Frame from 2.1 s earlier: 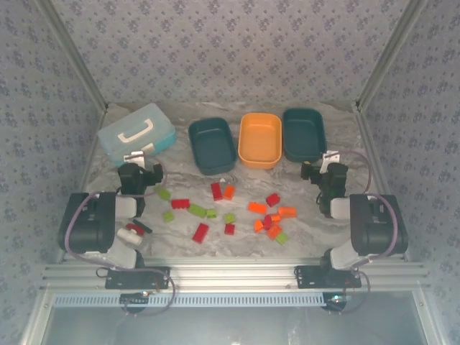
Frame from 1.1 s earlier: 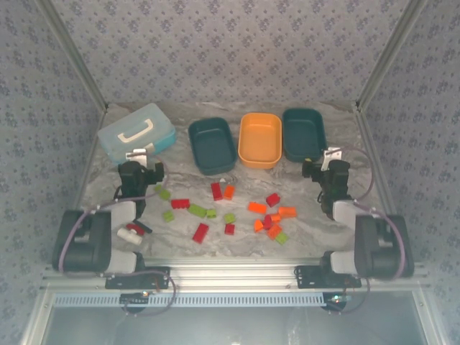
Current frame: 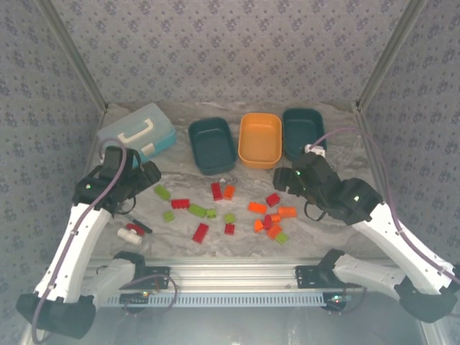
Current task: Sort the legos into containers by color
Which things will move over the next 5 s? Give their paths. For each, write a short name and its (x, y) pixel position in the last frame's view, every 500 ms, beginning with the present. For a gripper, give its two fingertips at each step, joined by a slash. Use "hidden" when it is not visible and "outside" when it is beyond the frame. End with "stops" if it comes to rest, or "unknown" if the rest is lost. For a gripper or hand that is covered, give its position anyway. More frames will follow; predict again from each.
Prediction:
long green lego brick: (162, 192) (162, 192) (162, 192) (163, 192) (163, 192) (170, 184) (198, 150) (210, 151) (209, 158) stops
robot's left gripper: (131, 188)/(153, 173) (148, 205)/(164, 190) (151, 194)/(165, 181) (155, 195)/(166, 185) (157, 197)/(165, 190) (161, 190)/(167, 185) (195, 144)/(202, 141) (205, 150)/(212, 148) (203, 155)/(214, 154) (193, 137)/(216, 132) (178, 179)/(201, 173)
robot's right gripper: (280, 174)/(307, 178) (223, 208)/(244, 194) (217, 210)/(238, 195) (218, 209)/(240, 194) (217, 208)/(238, 195) (220, 202)/(240, 191) (241, 182)/(265, 181) (255, 180)/(279, 182) (265, 184)/(290, 188) (275, 187)/(300, 190) (282, 195)/(301, 200)

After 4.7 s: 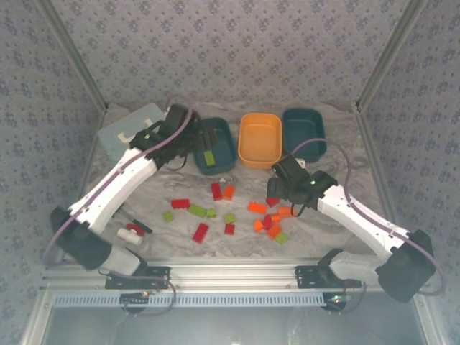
long orange lego brick: (287, 212) (287, 212) (287, 212) (287, 213) (294, 194) (303, 163) (305, 147) (300, 150) (297, 155) stops
robot's left gripper: (184, 144)/(209, 137) (180, 188)/(203, 181) (187, 195)/(210, 191) (188, 195)/(210, 192) (188, 195)/(211, 192) (205, 182)/(228, 178) (218, 167)/(240, 162) (218, 167)/(239, 163) (216, 168)/(238, 163) (201, 172)/(223, 167) (164, 193)/(185, 182)
robot's right gripper: (274, 189)/(299, 192) (292, 204)/(310, 214) (295, 206)/(303, 224) (286, 206)/(291, 222) (288, 210)/(290, 216) (314, 146)/(318, 153) (303, 145)/(308, 149) (300, 148)/(305, 152) (292, 151)/(304, 161) (286, 112)/(312, 125) (259, 196)/(285, 193)

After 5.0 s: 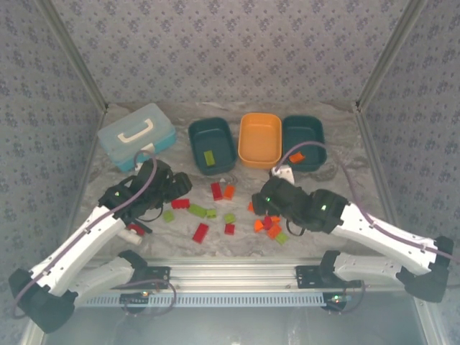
small green lego brick: (168, 216) (168, 216) (168, 216) (168, 216) hidden hidden (221, 157) stops
robot's left gripper: (163, 194)/(185, 183) (157, 205)/(175, 189) (157, 221)/(173, 209) (161, 224)/(175, 215) (162, 218)/(168, 214) (198, 159)/(205, 156) (217, 159)/(223, 157) (211, 160)/(226, 156) (196, 139)/(216, 130) (181, 179)/(201, 172) (184, 191)/(203, 185)
robot's right gripper: (259, 198)/(285, 194) (246, 207)/(270, 202) (244, 209)/(268, 204) (230, 216)/(253, 210) (232, 214)/(254, 208) (249, 194)/(271, 194) (261, 195)/(285, 199) (271, 197)/(294, 203) (288, 193)/(310, 202) (295, 182)/(315, 192) (273, 195)/(290, 206)

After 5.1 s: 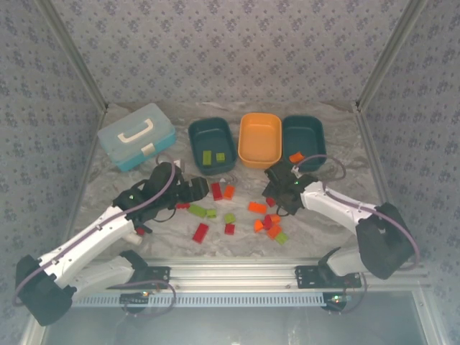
small red lego brick: (272, 200) (272, 201) hidden (259, 147) (255, 149) (252, 150) (249, 152) stops
robot's left gripper: (185, 191)/(204, 186) (186, 192)/(206, 188) (186, 192)/(207, 187) (192, 185)/(213, 180) (190, 185)/(210, 180) (187, 187)/(207, 182) (183, 190)/(203, 184) (180, 203)/(201, 198) (161, 212)/(182, 199) (165, 206)/(190, 199) (168, 207)/(189, 202)
robot's right gripper: (270, 193)/(287, 205) (269, 196)/(277, 203) (266, 162)/(272, 166) (258, 142)/(264, 144) (246, 147)/(253, 149) (246, 146)/(258, 150) (252, 145)/(268, 147) (271, 229)/(287, 229) (265, 226)/(281, 227) (261, 219)/(278, 220) (261, 218)/(277, 219)

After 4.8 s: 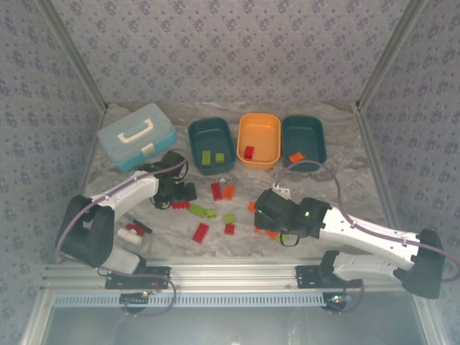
long red lego brick: (180, 204) (180, 204) (180, 203) hidden hidden hidden (264, 159) stops
robot's left gripper: (167, 203)/(190, 198) (171, 208)/(188, 204) (177, 197)/(193, 194) (240, 148)/(255, 148) (255, 153)/(269, 153) (254, 153)/(272, 154) (251, 146)/(270, 146) (210, 154)/(231, 150) (201, 162)/(222, 157) (202, 163)/(223, 158) (197, 191)/(216, 186)
robot's right gripper: (260, 218)/(277, 219) (260, 217)/(277, 218) (260, 209)/(277, 211) (275, 164)/(289, 172) (286, 184)/(299, 192) (282, 201)/(297, 207) (278, 231)/(293, 233) (273, 244)/(289, 244) (279, 240)/(295, 240) (279, 234)/(291, 235) (277, 226)/(284, 226)

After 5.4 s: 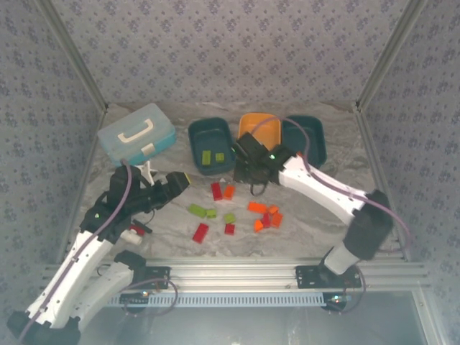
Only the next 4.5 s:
robot's left gripper: (176, 192)/(190, 180) (175, 187)/(190, 173) (176, 183)/(191, 168) (173, 186)/(189, 172) (169, 202)/(188, 192) (184, 224)/(204, 225) (188, 231)/(207, 234) (194, 234)/(205, 236) (214, 197)/(222, 197) (259, 144)/(266, 144)
robot's right gripper: (240, 176)/(247, 177) (213, 146)/(218, 147) (214, 145)/(222, 147) (205, 139)/(218, 141) (221, 157)/(238, 157) (251, 216)/(266, 213) (254, 229)/(269, 227) (255, 228)/(269, 226) (269, 210)/(284, 212) (280, 189)/(294, 195)

